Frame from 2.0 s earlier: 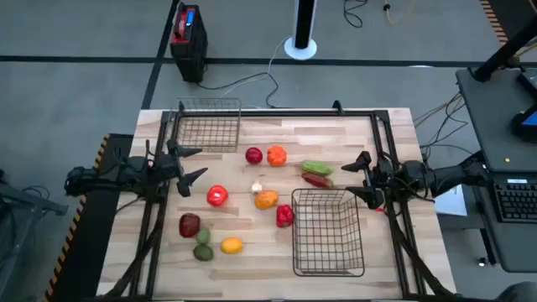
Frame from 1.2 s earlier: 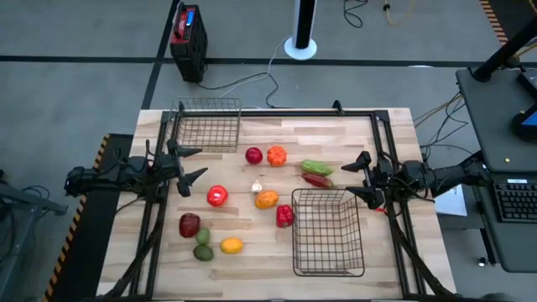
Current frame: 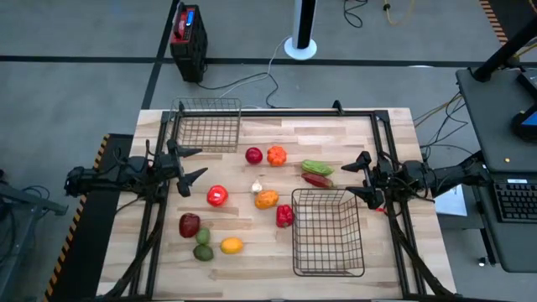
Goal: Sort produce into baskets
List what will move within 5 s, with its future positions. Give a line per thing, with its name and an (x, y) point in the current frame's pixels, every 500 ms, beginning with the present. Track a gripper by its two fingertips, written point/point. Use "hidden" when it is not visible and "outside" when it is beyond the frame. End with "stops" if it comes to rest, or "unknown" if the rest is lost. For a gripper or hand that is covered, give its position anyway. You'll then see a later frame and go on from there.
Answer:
robot's left gripper: (203, 151)/(208, 168) (203, 151)/(208, 168) (203, 151)/(208, 168) (203, 150)/(207, 166) (203, 151)/(205, 163) (212, 157)/(212, 167) (215, 175)/(220, 186) (208, 184)/(219, 197) (212, 189)/(223, 201) (212, 188)/(225, 203) (210, 191)/(226, 205)

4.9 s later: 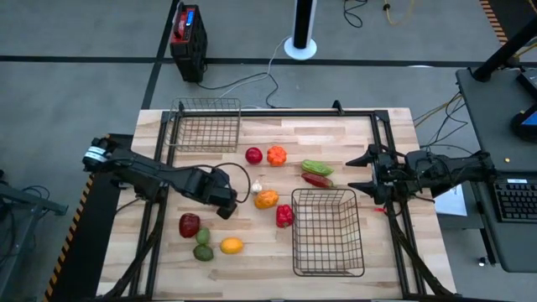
red tomato: hidden hidden hidden hidden hidden (245, 193) (292, 198) (305, 206) (314, 212) stops
robot's left gripper: (210, 190)/(226, 204) (210, 190)/(225, 204) (211, 190)/(224, 203) (212, 188)/(225, 200) (214, 189)/(226, 201) (237, 180)/(249, 195) (290, 188)/(296, 210) (301, 198)/(305, 219) (312, 204)/(316, 224) (312, 205)/(317, 225) (307, 205)/(313, 224)

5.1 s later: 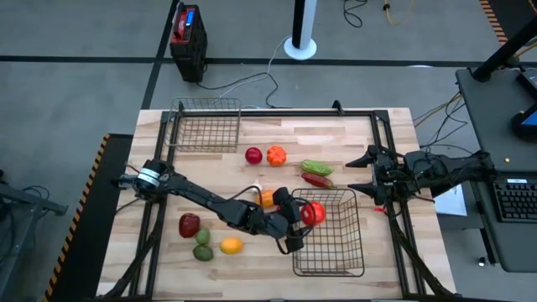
red tomato: (313, 213) (310, 211) (310, 211) (310, 211) (311, 211) (321, 233) (326, 235) stops
robot's left gripper: (307, 205)/(313, 224) (305, 203)/(311, 222) (305, 203)/(311, 222) (305, 203)/(312, 222) (306, 203)/(313, 222) (305, 202)/(313, 223) (307, 202)/(314, 223) (301, 201)/(305, 224) (271, 194)/(274, 216) (260, 192)/(264, 214) (262, 191)/(267, 212)

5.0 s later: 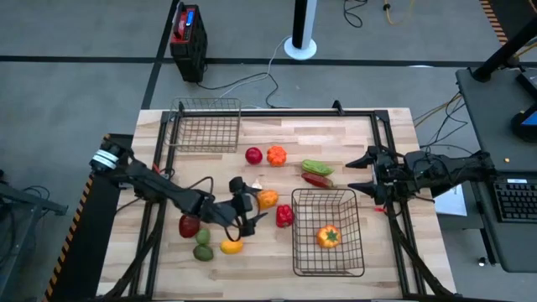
orange papaya: (266, 199) (266, 199) (267, 199) (267, 200) (269, 200) (266, 195) (243, 168) (220, 138) (206, 119) (203, 120) (202, 122)
robot's left gripper: (262, 191)/(267, 212) (263, 190)/(269, 209) (264, 192)/(269, 210) (263, 193)/(268, 210) (264, 197)/(268, 210) (264, 193)/(268, 205) (229, 159)/(238, 169) (203, 131)/(214, 137) (197, 117)/(207, 125) stops

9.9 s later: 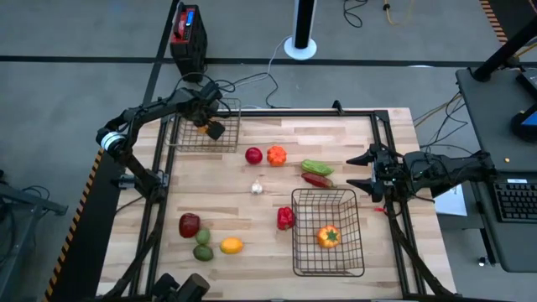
orange papaya: (204, 125) (204, 124) (205, 124) (208, 133) (210, 138) stops
robot's left gripper: (201, 122)/(211, 130) (202, 122)/(212, 129) (202, 121)/(213, 129) (202, 121)/(214, 129) (202, 120)/(214, 129) (209, 110)/(221, 120) (218, 120)/(229, 134) (222, 121)/(232, 135) (224, 104)/(235, 122) (226, 99)/(237, 116) (244, 139)/(248, 157)
robot's right gripper: (344, 182)/(344, 164) (344, 182)/(344, 164) (344, 182)/(344, 164) (344, 182)/(344, 164) (344, 182)/(344, 164) (343, 176)/(345, 161) (337, 162)/(344, 148) (336, 158)/(344, 145) (339, 141)/(352, 127) (342, 136)/(353, 122) (324, 155)/(334, 139)

